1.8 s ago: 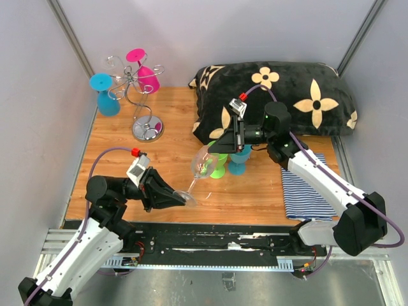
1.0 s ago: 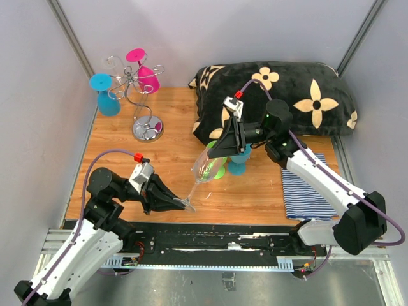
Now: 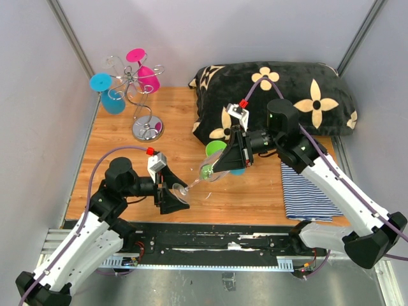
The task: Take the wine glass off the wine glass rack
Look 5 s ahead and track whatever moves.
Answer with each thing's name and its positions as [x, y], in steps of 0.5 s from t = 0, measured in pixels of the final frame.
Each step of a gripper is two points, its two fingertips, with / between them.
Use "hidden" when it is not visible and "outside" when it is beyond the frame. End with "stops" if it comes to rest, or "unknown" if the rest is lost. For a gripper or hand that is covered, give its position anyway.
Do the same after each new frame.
clear wine glass: [204, 173] [228, 171] [247, 169] [266, 162] [264, 159] [259, 154] [257, 154] [256, 154] [256, 154] [259, 155] [260, 156]
robot's left gripper: [187, 187]/[189, 205] [173, 166]/[184, 182] [159, 153]/[174, 159] [159, 154]/[175, 159] [157, 154]/[173, 159] [156, 155]/[172, 159] [156, 155]/[172, 159] [148, 146]/[165, 151] [147, 147]/[164, 151] [145, 148]/[164, 152] [143, 142]/[163, 145]
robot's right gripper: [213, 170]/[213, 169] [222, 170]/[223, 168] [249, 178]/[250, 176] [266, 166]/[268, 164] [257, 159]/[259, 158] [251, 155]/[256, 154] [253, 152]/[259, 150] [259, 146]/[265, 144] [254, 149]/[260, 147] [257, 150]/[260, 149] [253, 147]/[256, 146]

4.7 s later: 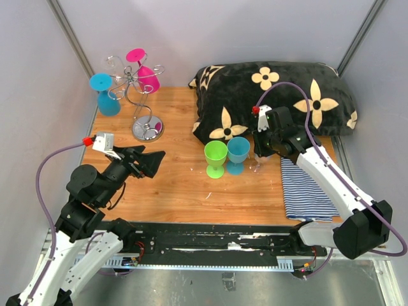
robot's left gripper: [144, 146]/[163, 150] [143, 142]/[163, 145] [141, 99]/[166, 103] [127, 80]/[153, 78] [76, 75]/[100, 65] [63, 90]/[81, 74] [55, 89]/[73, 72] [62, 97]/[75, 79] [78, 104]/[83, 88] [87, 98]/[89, 85] [94, 95]/[95, 86]
robot's right gripper: [255, 151]/[259, 149] [253, 147]/[256, 146] [250, 141]/[267, 136] [254, 135]/[277, 130] [252, 127]/[274, 126] [254, 123]/[277, 122] [253, 128]/[276, 124] [255, 138]/[278, 133] [254, 143]/[276, 138] stops

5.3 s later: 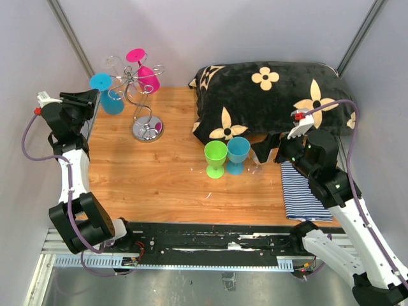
robot's left gripper: [95, 96]/[96, 89] [96, 92]/[96, 88] [97, 91]/[97, 89] [97, 92]/[97, 91] [97, 93]/[96, 90] [98, 95]/[97, 88] [104, 91]/[103, 84] [103, 92]/[102, 84] [100, 89]/[100, 85] [97, 88]/[97, 87] [94, 91]/[93, 82]
robot's right gripper: [253, 144]/[275, 139] [253, 145]/[275, 140] [255, 145]/[277, 141] [255, 147]/[277, 143] [257, 147]/[279, 143] stops

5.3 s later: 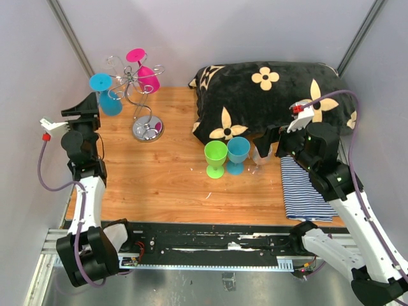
robot's left gripper: [93, 102]/[92, 92] [95, 103]/[94, 94] [92, 100]/[90, 89] [93, 101]/[90, 89] [96, 97]/[93, 87] [97, 92]/[96, 89] [99, 92]/[97, 87] [101, 90]/[100, 88] [102, 88]/[102, 87] [108, 89]/[108, 89] [118, 91]/[118, 91]

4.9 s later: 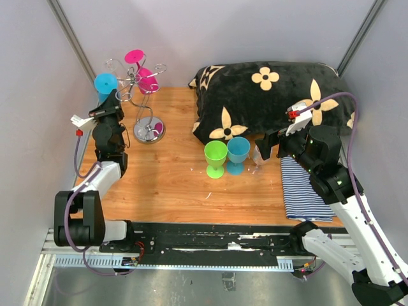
blue wine glass: [106, 92] [104, 99] [103, 103] [102, 99] [101, 94] [102, 92] [102, 89] [104, 85] [108, 89] stops
clear wine glass: [120, 80] [118, 84] [116, 87] [117, 86] [117, 85] [118, 84] [118, 84] [119, 82] [118, 85] stops
robot's left gripper: [114, 89]/[114, 89] [119, 95]/[119, 95] [112, 100]/[112, 100] [106, 95]/[106, 95] [106, 91]/[106, 91] [101, 86]/[101, 86] [112, 82]/[112, 82] [110, 81]/[110, 81] [118, 82]/[118, 82] [117, 92]/[117, 92] [112, 89]/[112, 89]

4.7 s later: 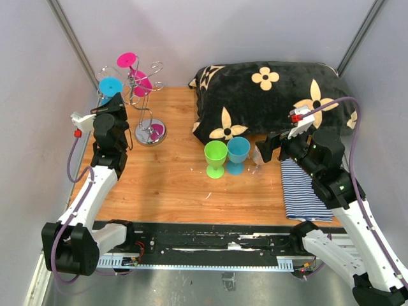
blue wine glass: [110, 96] [108, 90] [102, 92] [107, 90] [109, 93] [108, 97] [108, 98] [108, 97] [101, 95] [91, 92] [84, 91]
chrome wine glass rack: [143, 105] [143, 105] [142, 105] [142, 105] [142, 105] [141, 105] [140, 106] [139, 108] [137, 109] [135, 111] [133, 112]
pink wine glass: [136, 76] [137, 75] [138, 75] [140, 75] [137, 76] [137, 76] [138, 77] [141, 78] [143, 79] [145, 81] [146, 83]
robot's left gripper: [117, 93]/[117, 93] [114, 86]/[114, 86] [108, 89]/[108, 89] [114, 87]/[114, 87] [117, 91]/[117, 91] [114, 98]/[114, 98] [109, 99]/[109, 99] [108, 97]/[108, 97] [96, 91]/[96, 91] [96, 91]/[96, 91] [84, 88]/[84, 88]
robot's right gripper: [257, 141]/[281, 131] [257, 142]/[280, 132] [257, 142]/[280, 133] [256, 143]/[279, 133] [254, 143]/[277, 133] [254, 142]/[277, 132] [252, 141]/[274, 133] [251, 141]/[274, 133] [251, 141]/[273, 134] [247, 140]/[268, 131] [247, 140]/[268, 130]

